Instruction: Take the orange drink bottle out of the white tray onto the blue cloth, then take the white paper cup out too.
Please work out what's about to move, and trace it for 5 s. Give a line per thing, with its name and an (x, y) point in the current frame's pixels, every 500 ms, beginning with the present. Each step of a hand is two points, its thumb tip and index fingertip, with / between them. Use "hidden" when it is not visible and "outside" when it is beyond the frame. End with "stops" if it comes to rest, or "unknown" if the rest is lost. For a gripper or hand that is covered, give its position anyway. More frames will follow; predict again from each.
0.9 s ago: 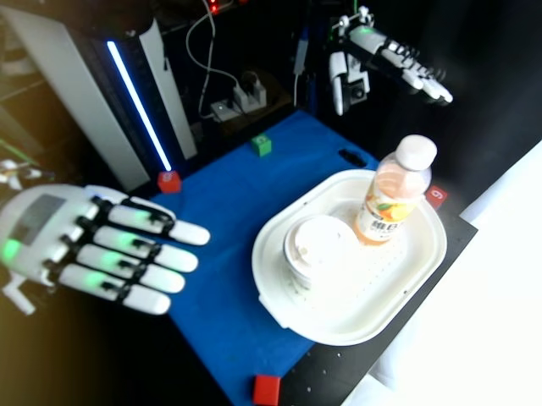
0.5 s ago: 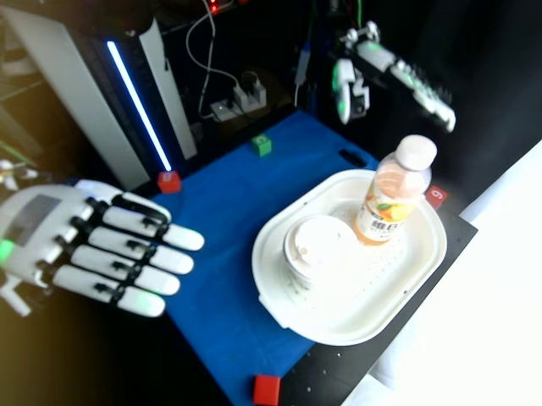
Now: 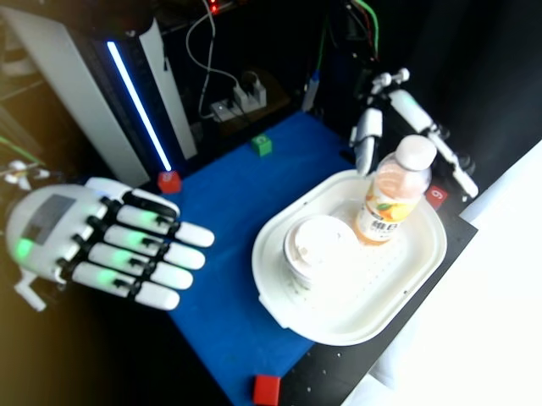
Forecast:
orange drink bottle: (394, 192) (384, 187) (353, 130) (312, 113) (285, 136) (282, 149) stops
white lidded paper cup: (318, 255) (318, 255) (318, 255) (318, 255) (318, 255) (318, 255) (318, 255) (318, 255) (318, 255) (312, 257) (284, 270)
left robot hand: (177, 211)/(211, 239) (179, 214)/(213, 237) (180, 212)/(215, 235) (183, 210)/(218, 235) (184, 210)/(219, 236) (189, 214)/(226, 240) (253, 215)/(296, 232) (320, 214)/(366, 226) (339, 216)/(382, 222) (340, 221)/(381, 229) (315, 210)/(354, 218)
right robot hand: (362, 173)/(474, 194) (350, 188)/(432, 186) (324, 136)/(390, 148) (296, 108)/(343, 137) (284, 104)/(324, 153) (296, 107)/(359, 145) (314, 111)/(398, 124) (321, 109)/(411, 119) (319, 111)/(405, 119) stops

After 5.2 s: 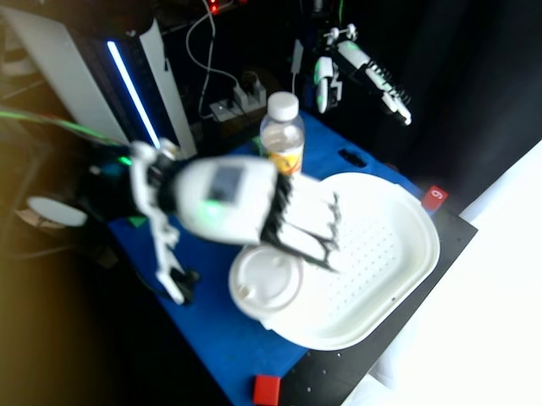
white lidded paper cup: (269, 277) (277, 275) (284, 272) (285, 271) (285, 271) (293, 281) (279, 233) (265, 184) (205, 197) (200, 209) (200, 209)
left robot hand: (302, 203)/(340, 211) (272, 177)/(308, 179) (243, 151)/(276, 147) (266, 184)/(308, 186) (303, 233)/(355, 243) (296, 256)/(351, 293) (271, 215)/(316, 231) (246, 173)/(282, 169) (202, 169)/(235, 171) (203, 191)/(241, 199) (184, 168)/(226, 158)
right robot hand: (323, 111)/(406, 118) (324, 110)/(408, 118) (325, 110)/(409, 117) (326, 110)/(409, 116) (328, 109)/(409, 114) (327, 109)/(409, 114) (328, 109)/(409, 113) (329, 108)/(409, 113) (330, 107)/(412, 110) stops

